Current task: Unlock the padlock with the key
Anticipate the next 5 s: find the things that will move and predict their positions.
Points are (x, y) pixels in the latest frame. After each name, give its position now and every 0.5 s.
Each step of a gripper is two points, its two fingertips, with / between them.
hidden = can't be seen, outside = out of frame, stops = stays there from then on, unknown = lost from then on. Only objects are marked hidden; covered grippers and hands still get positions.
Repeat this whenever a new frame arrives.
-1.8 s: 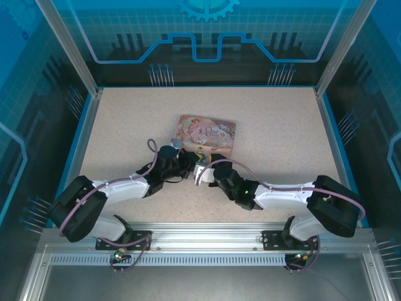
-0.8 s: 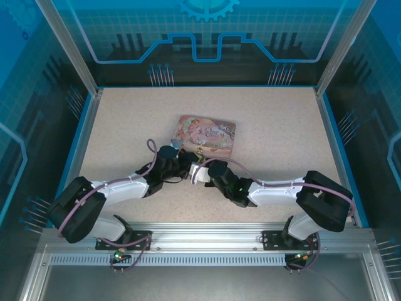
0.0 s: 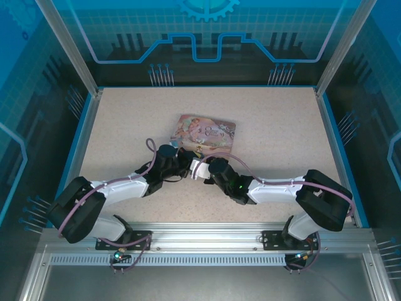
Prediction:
small blue padlock: (198, 154) (197, 154) (197, 154) (196, 158) (195, 162) (195, 161) (196, 158) (197, 159) (198, 160) (202, 162) (207, 164)
small silver key: hidden hidden hidden (200, 163) (200, 168) (199, 169) hidden (199, 164) (198, 165) (201, 167) (206, 170)
robot's left gripper: (197, 151)/(197, 151) (197, 151)/(197, 151) (197, 151)/(197, 151) (194, 156)/(195, 156) (193, 161)/(193, 161) (194, 158)/(194, 158) (188, 162)/(195, 158) (149, 132)/(164, 120) (165, 128)/(179, 118) (172, 139)/(186, 132) (164, 131)/(180, 124)
robot's right gripper: (205, 158)/(206, 156) (205, 157)/(205, 157) (205, 158)/(205, 158) (212, 166)/(223, 156) (224, 158)/(239, 152) (226, 158)/(241, 154) (229, 158)/(245, 154) (227, 147)/(245, 149) (220, 134)/(237, 140) (216, 127)/(232, 130) (245, 113)/(263, 116)

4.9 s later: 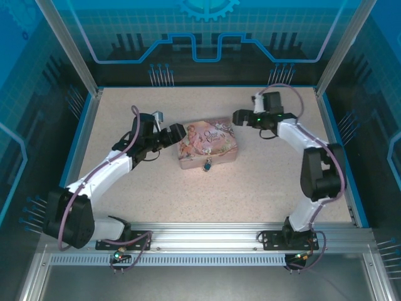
robot's left gripper: (166, 134)/(181, 127) (173, 123)/(187, 118) (186, 128)/(199, 123) (187, 128)/(199, 122) (187, 128)/(199, 122) (186, 130)/(199, 124) (185, 133)/(198, 127) (185, 133)/(198, 127) (184, 133)/(197, 127) (184, 135)/(197, 129) (187, 140)/(200, 135)
robot's right gripper: (235, 115)/(254, 118) (231, 162)/(241, 163) (214, 171)/(221, 171) (209, 165)/(215, 165) (208, 164)/(212, 165) (207, 164)/(209, 164) (207, 163)/(210, 163) (204, 161)/(208, 161) (205, 160)/(207, 161) (209, 160)/(209, 160) (215, 158)/(215, 158)

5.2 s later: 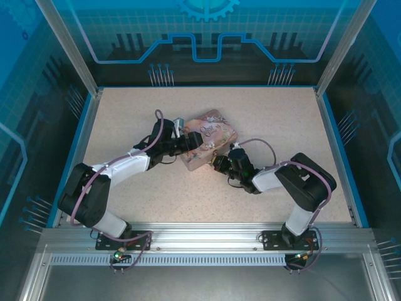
pink illustrated tin box: (206, 139) (210, 139) (212, 138) (214, 136) (216, 136) (219, 137) stops
small blue padlock: (214, 158) (219, 156) (222, 155) (225, 153) (227, 153) (231, 156) stops
small silver key: (211, 164) (215, 163) (217, 163) (220, 160) (222, 161) (227, 161) stops
robot's left gripper: (187, 140)/(200, 135) (191, 140)/(204, 135) (194, 139)/(206, 135) (194, 139)/(206, 135) (194, 140)/(206, 135) (188, 146)/(201, 141) stops
robot's right gripper: (215, 157)/(216, 158) (220, 156)/(221, 156) (223, 155)/(224, 155) (227, 151)/(227, 151) (228, 153)/(228, 153) (231, 154)/(234, 156) (235, 154)/(239, 157) (231, 153)/(234, 154) (232, 154)/(233, 154) (233, 155)/(235, 157) (234, 157)/(237, 159)

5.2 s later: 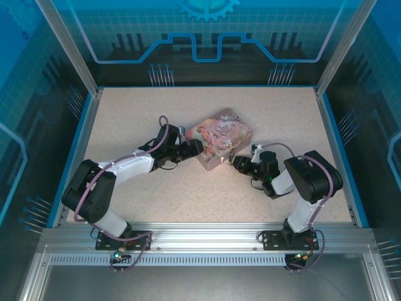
small blue padlock: (232, 157) (232, 157) (234, 157) (237, 157) (237, 157) (239, 156) (241, 153) (242, 150) (244, 145) (250, 142) (256, 142)
small silver key: (229, 163) (229, 163) (231, 164) (234, 164) (234, 164) (236, 163) (238, 161) (239, 157) (241, 152) (247, 149) (254, 150)
robot's left gripper: (186, 148)/(200, 144) (186, 148)/(200, 144) (186, 150)/(200, 145) (187, 143)/(202, 138) (212, 137)/(227, 135) (214, 138)/(229, 136) (216, 137)/(230, 136) (217, 138)/(231, 137) (218, 138)/(232, 137) (218, 138)/(232, 137) (199, 133)/(218, 130)
robot's right gripper: (234, 157)/(237, 159) (233, 157)/(234, 157) (235, 157)/(235, 157) (239, 157)/(239, 157) (239, 157)/(239, 157) (243, 154)/(243, 154) (243, 153)/(243, 153) (244, 149)/(244, 149) (245, 146)/(245, 146) (251, 141)/(251, 141) (258, 142)/(258, 142)

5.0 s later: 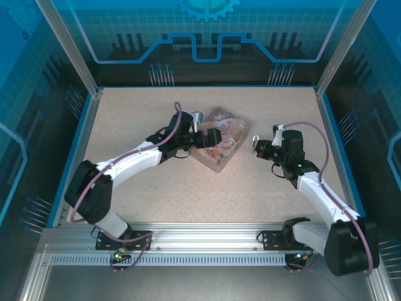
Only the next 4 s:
small blue padlock: (256, 142) (237, 179) (235, 185) (233, 188) (230, 188) stops
small silver key: (254, 150) (237, 189) (235, 193) (234, 196) (231, 196) stops
robot's left gripper: (200, 133)/(219, 131) (164, 135)/(183, 130) (157, 143)/(175, 137) (153, 145)/(172, 139) (135, 145)/(155, 137) (112, 150)/(135, 143) (118, 147)/(140, 144) (129, 134)/(150, 136) (129, 136)/(150, 136)
robot's right gripper: (258, 141)/(258, 141) (239, 176)/(239, 176) (236, 184)/(237, 184) (240, 183)/(244, 186) (260, 157)/(276, 161) (269, 147)/(290, 150) (268, 140)/(289, 141) (259, 137)/(280, 135) (260, 138)/(281, 136)

